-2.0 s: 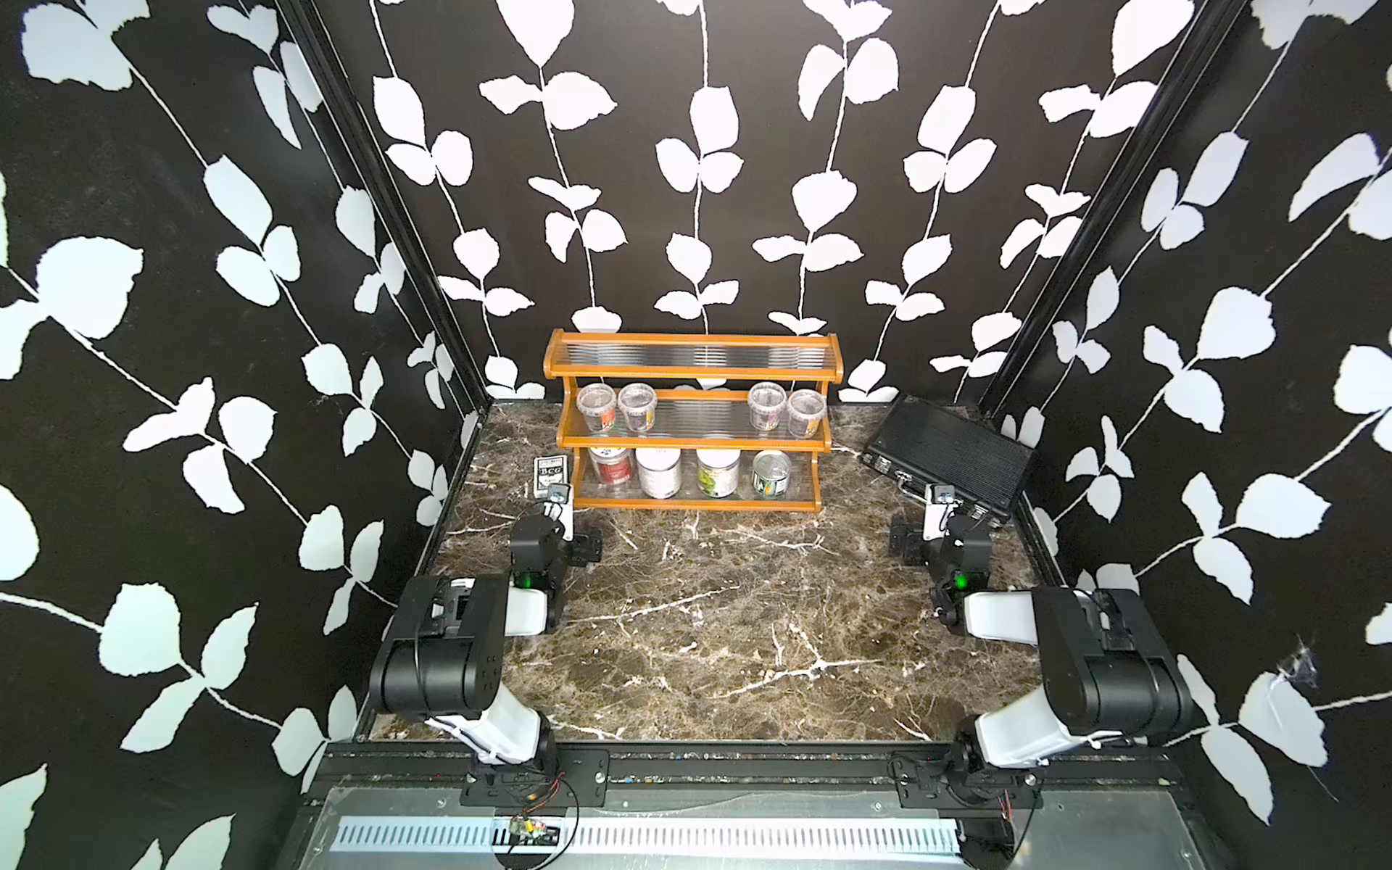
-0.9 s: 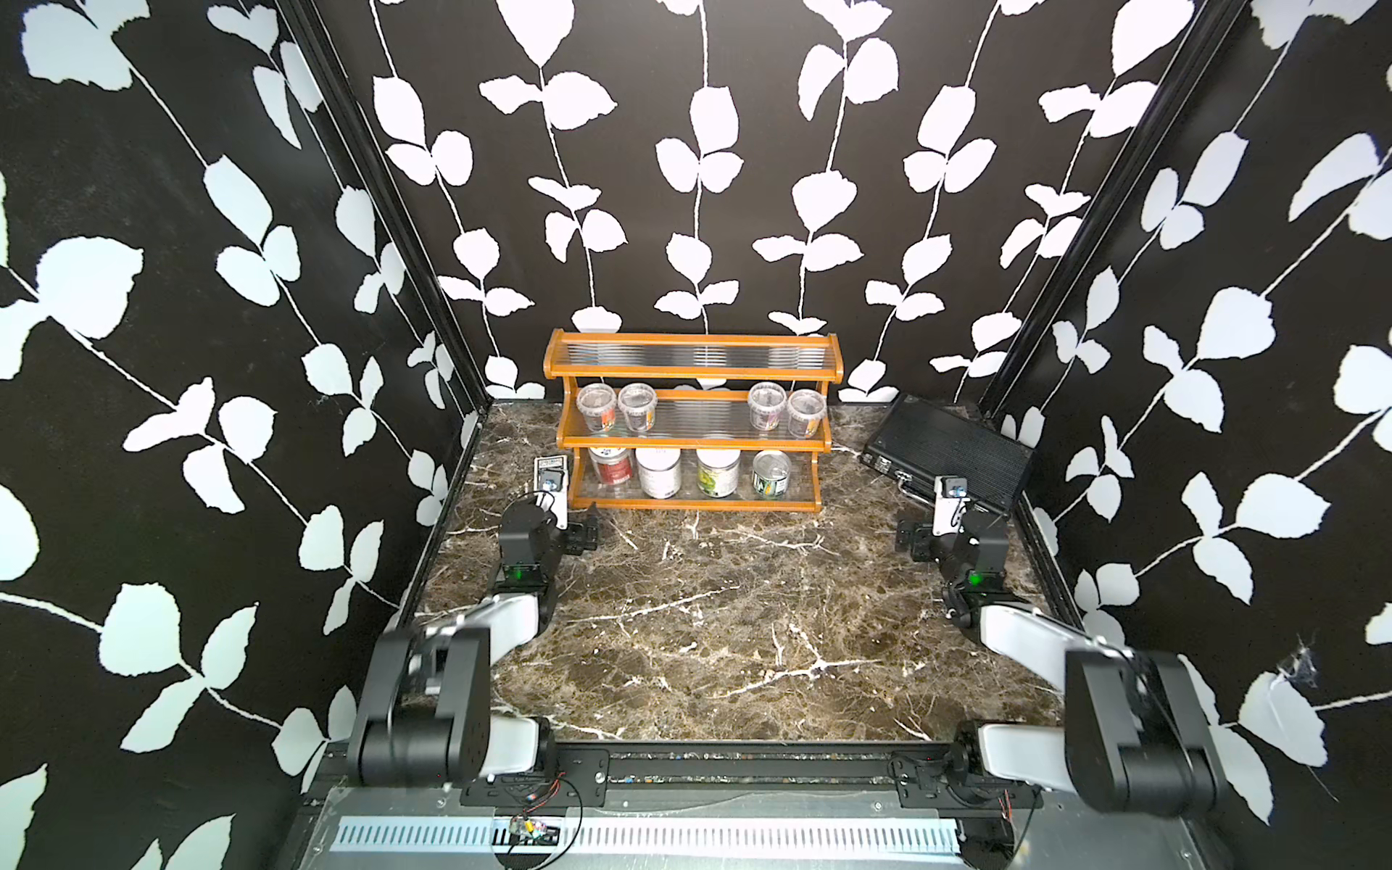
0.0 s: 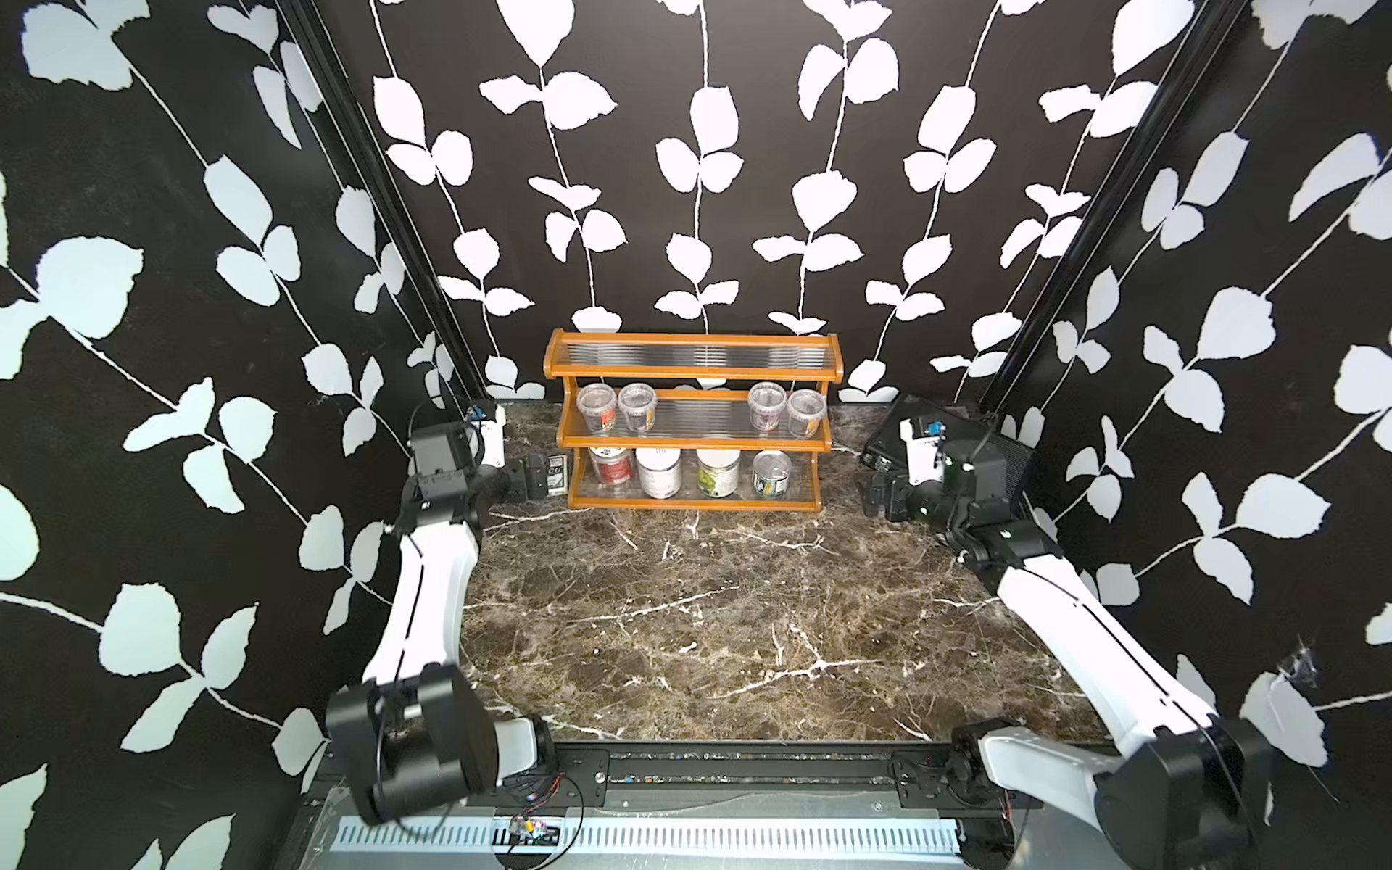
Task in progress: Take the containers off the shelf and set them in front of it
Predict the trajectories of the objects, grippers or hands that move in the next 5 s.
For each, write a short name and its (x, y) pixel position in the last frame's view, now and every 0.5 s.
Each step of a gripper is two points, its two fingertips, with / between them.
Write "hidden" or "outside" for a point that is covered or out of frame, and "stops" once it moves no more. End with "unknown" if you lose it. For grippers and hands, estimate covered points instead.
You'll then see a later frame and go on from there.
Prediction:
orange three-tier shelf: (694, 420) (694, 420) (694, 420) (691, 421) (689, 424) (689, 424) (691, 427) (695, 433) (718, 448) (747, 465) (757, 461)
clear container with red contents: (598, 407) (598, 407) (598, 407) (595, 407) (594, 407) (594, 407) (595, 410) (597, 420) (617, 435) (642, 452) (650, 446)
clear container with dark contents: (637, 407) (637, 407) (637, 407) (634, 407) (633, 408) (633, 409) (635, 412) (638, 420) (660, 435) (686, 452) (694, 446)
clear container with reddish contents: (766, 407) (766, 407) (766, 407) (764, 408) (762, 412) (761, 413) (763, 416) (769, 422) (794, 438) (825, 454) (833, 448)
clear container with orange contents: (805, 411) (805, 411) (805, 411) (803, 414) (801, 420) (800, 422) (803, 424) (810, 429) (835, 444) (866, 461) (874, 455)
red-labelled can: (611, 463) (611, 463) (611, 463) (608, 463) (607, 463) (607, 463) (608, 467) (611, 478) (629, 493) (653, 508) (661, 500)
white can: (659, 470) (659, 470) (659, 470) (656, 470) (653, 471) (653, 472) (654, 476) (658, 485) (678, 502) (703, 519) (713, 511)
green-labelled can: (718, 470) (718, 470) (718, 470) (715, 471) (712, 474) (711, 474) (713, 477) (719, 485) (740, 501) (766, 517) (774, 511)
small silver can: (770, 472) (770, 472) (770, 472) (768, 475) (766, 480) (766, 481) (768, 483) (773, 490) (795, 506) (823, 524) (831, 518)
left gripper: (494, 457)/(542, 459) (513, 437)/(553, 440) (529, 425)/(561, 427) (540, 420)/(562, 423) (542, 420)/(561, 422) (542, 420)/(561, 422) (543, 423)/(562, 426) (547, 431)/(565, 435) (566, 447)/(584, 452) (590, 465)/(608, 470) (602, 461)/(620, 465)
right gripper: (872, 476)/(913, 472) (853, 451)/(891, 448) (841, 436)/(875, 433) (832, 431)/(856, 431) (830, 429)/(850, 429) (826, 438)/(844, 438) (824, 446)/(841, 446) (828, 453)/(845, 453) (853, 471)/(870, 470) (884, 491)/(901, 489) (892, 485)/(909, 483)

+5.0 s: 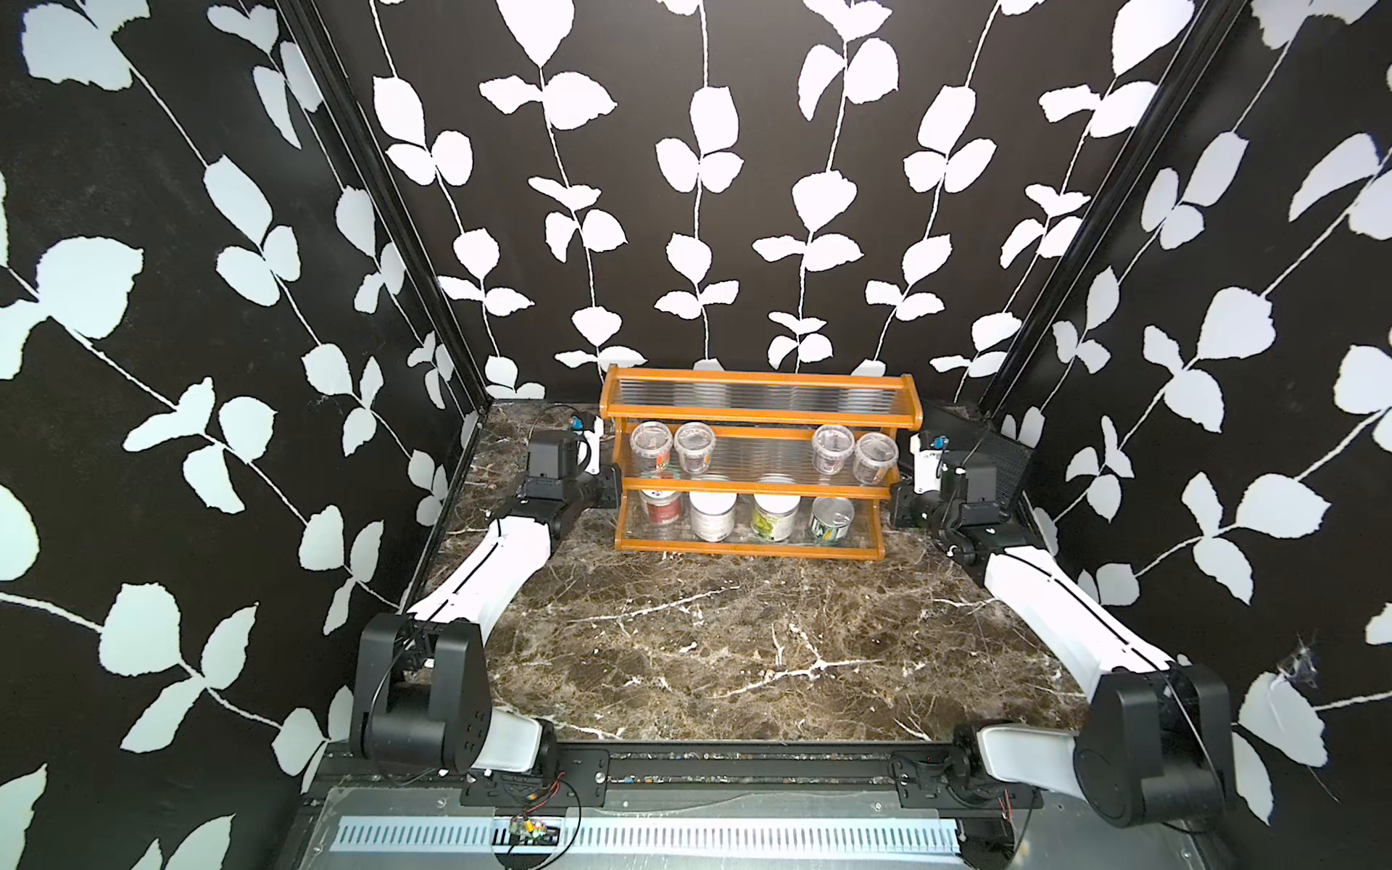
clear container with red contents: (650, 446) (650, 446) (650, 446) (650, 446) (650, 446) (650, 446) (650, 446) (650, 446) (650, 444) (656, 468) (664, 555)
left gripper: (602, 461)/(620, 465) (602, 461)/(622, 465) (590, 466)/(620, 472) (574, 476)/(616, 485) (629, 474)/(663, 494) (631, 461)/(668, 476) (632, 449)/(669, 461) (633, 441)/(670, 452) (631, 439)/(668, 450) (636, 464)/(673, 476) (646, 551)/(681, 565)
right gripper: (892, 485)/(909, 483) (892, 485)/(909, 483) (895, 487)/(921, 483) (903, 498)/(940, 489) (846, 515)/(883, 502) (813, 513)/(855, 498) (810, 501)/(853, 486) (807, 493)/(849, 479) (807, 492)/(848, 478) (809, 495)/(850, 482) (807, 507)/(849, 493)

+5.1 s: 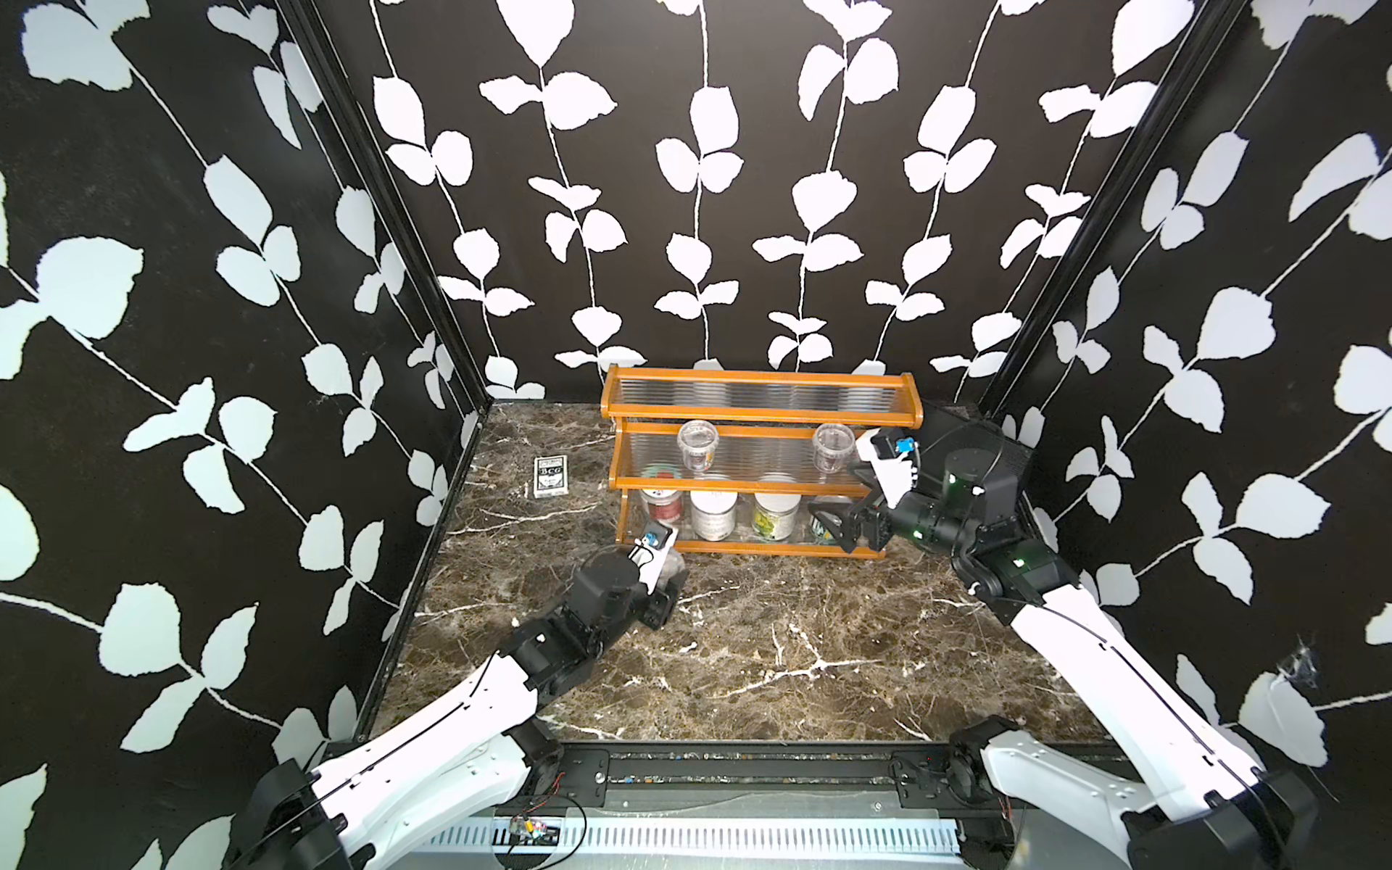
left gripper: (648, 570)/(683, 585) (642, 580)/(679, 595) (642, 570)/(679, 584) (637, 574)/(677, 588) (628, 575)/(673, 589) (643, 535)/(687, 550) (668, 484)/(711, 500) (681, 454)/(725, 466) (682, 442)/(725, 450) (680, 438)/(717, 445) (684, 450)/(721, 461)
right gripper: (807, 509)/(848, 496) (789, 541)/(827, 525) (779, 557)/(816, 540) (776, 561)/(813, 544) (778, 560)/(815, 543) (789, 544)/(827, 528) (809, 521)/(849, 508) (826, 506)/(867, 495) stops

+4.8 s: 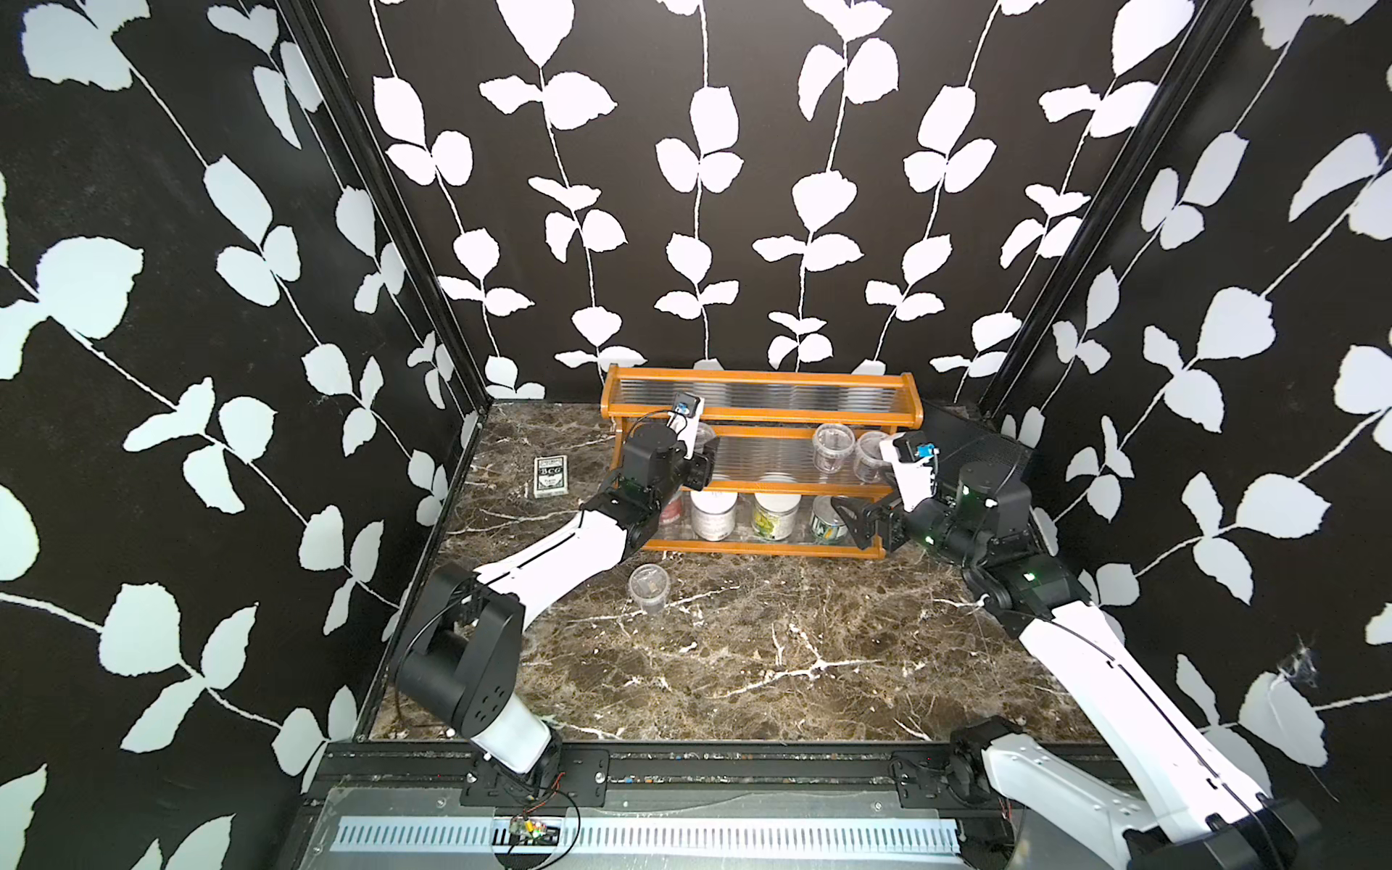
clear container with dark contents: (696, 446) (711, 478) (722, 542) (731, 579) stops
left gripper: (679, 439)/(716, 448) (694, 472)/(731, 487) (705, 536)/(740, 552) (714, 572)/(749, 590) (718, 570)/(755, 587) (713, 574)/(753, 594) (710, 576)/(749, 599) (693, 528)/(731, 552) (677, 496)/(713, 515) stops
right gripper: (831, 502)/(870, 489) (822, 511)/(861, 498) (824, 525)/(863, 510) (825, 535)/(864, 519) (827, 537)/(866, 522) (827, 539)/(866, 522) (823, 534)/(862, 518) (826, 507)/(866, 495) (821, 481)/(863, 474) (810, 461)/(854, 455) (806, 452)/(849, 446)

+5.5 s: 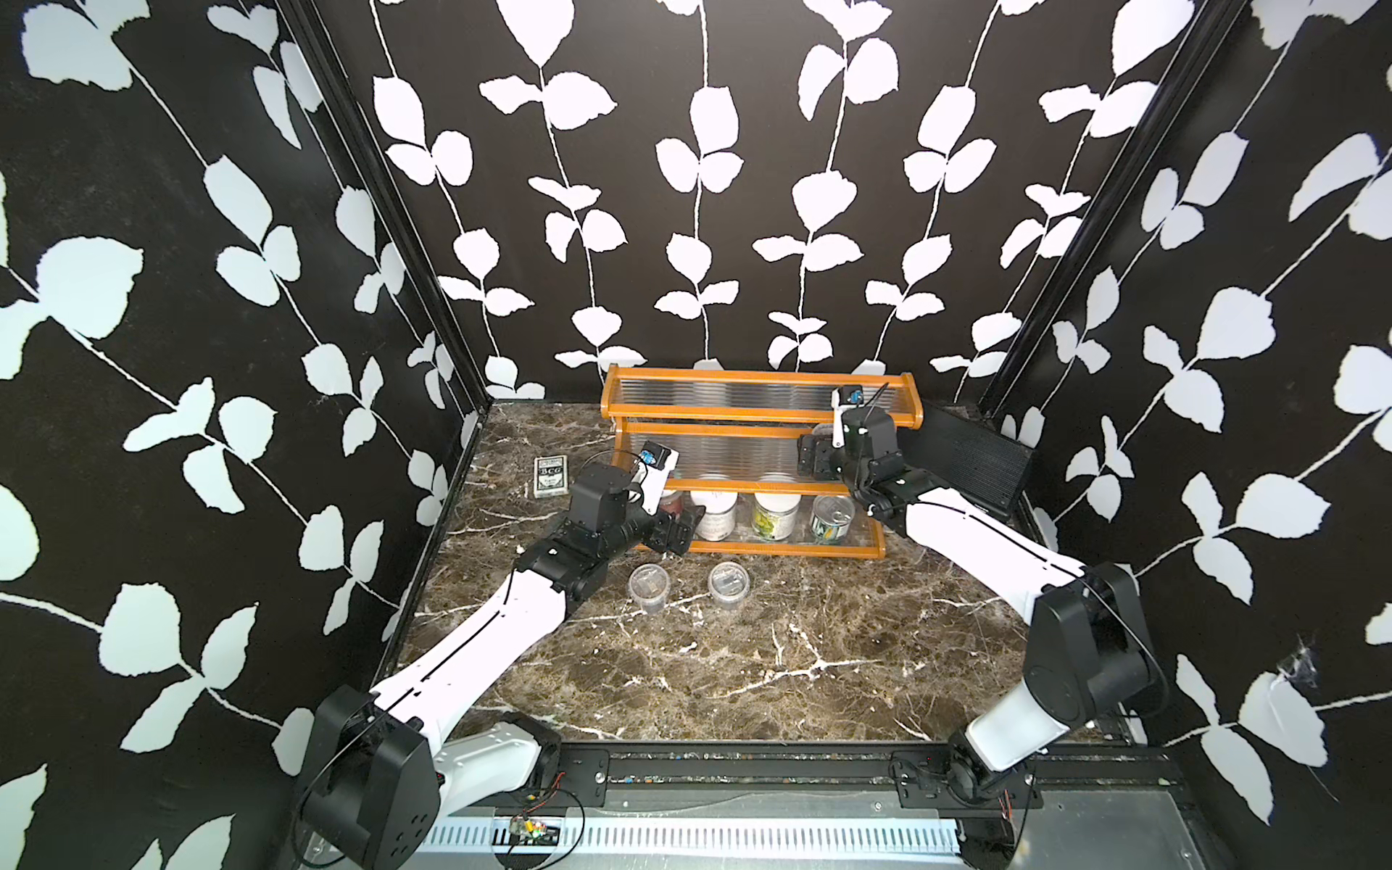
clear container with reddish contents: (824, 446) (821, 446) (818, 463) (803, 562) (796, 595) stops
left gripper: (668, 496)/(705, 513) (666, 502)/(701, 521) (664, 502)/(699, 520) (660, 506)/(694, 525) (658, 510)/(693, 530) (657, 515)/(692, 535) stops
right gripper: (800, 442)/(844, 437) (798, 443)/(840, 439) (796, 466)/(838, 456) (785, 573)/(820, 555) (778, 606)/(814, 588) (772, 600)/(810, 583) (781, 587)/(822, 572) (847, 536)/(888, 525) (855, 482)/(898, 475) (844, 459)/(889, 454) (839, 445)/(885, 441)

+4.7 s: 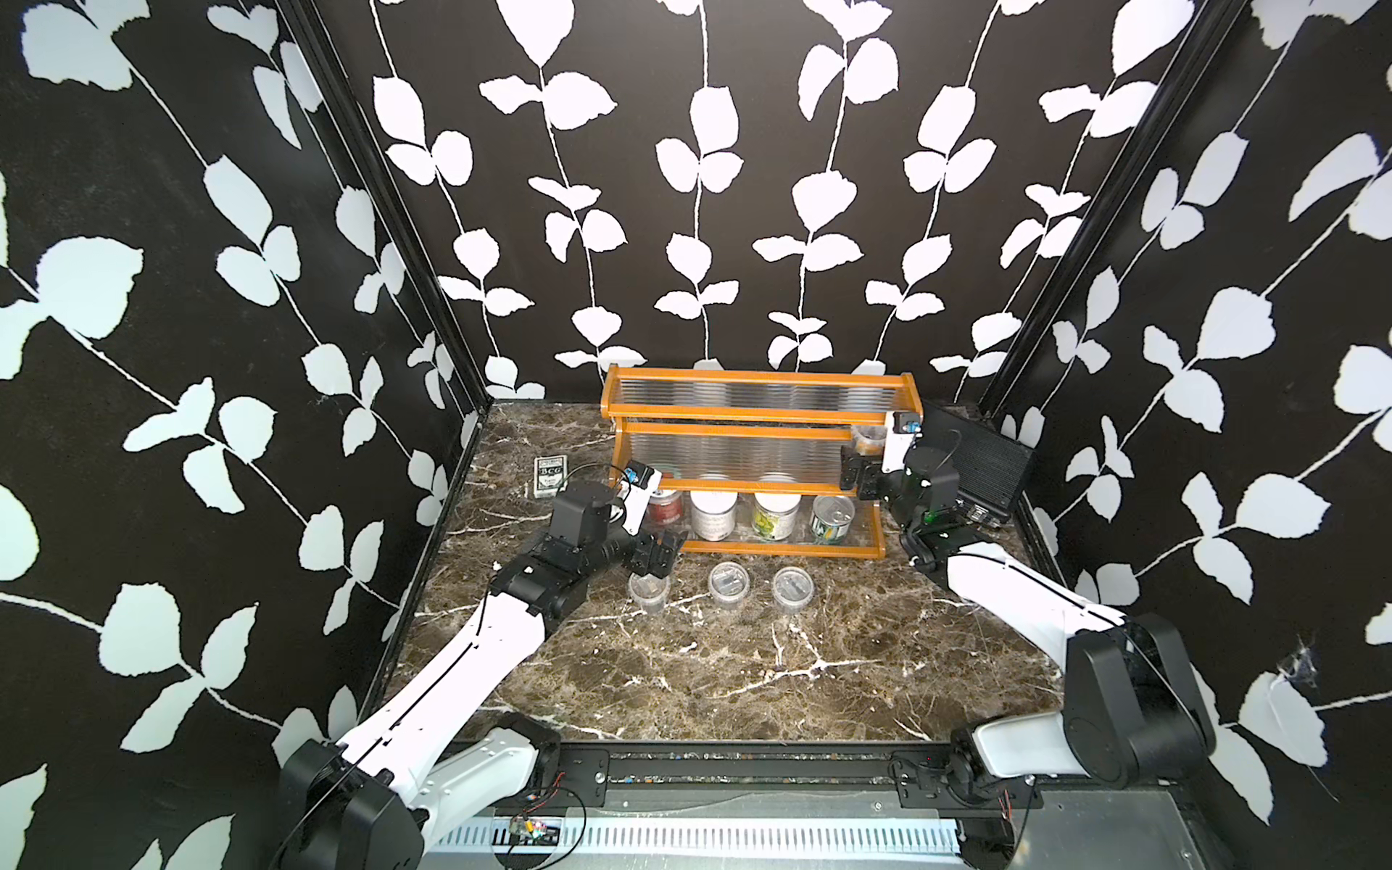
clear container with orange contents: (870, 439) (868, 439) (864, 439) (866, 442) (863, 453) (857, 476) (846, 539) (866, 589) (854, 593) stops
left gripper: (648, 518)/(683, 537) (648, 519)/(683, 539) (648, 522)/(683, 541) (648, 524)/(683, 544) (649, 523)/(684, 542) (655, 520)/(689, 539) (670, 507)/(705, 526) (681, 511)/(716, 529) (679, 514)/(714, 533) (674, 518)/(709, 535) (670, 522)/(705, 542)
right gripper: (842, 452)/(887, 448) (839, 442)/(885, 439) (838, 434)/(883, 434) (842, 435)/(883, 435) (842, 450)/(881, 447) (837, 483)/(877, 472) (827, 548)/(866, 535) (848, 596)/(885, 585) (836, 595)/(874, 586) stops

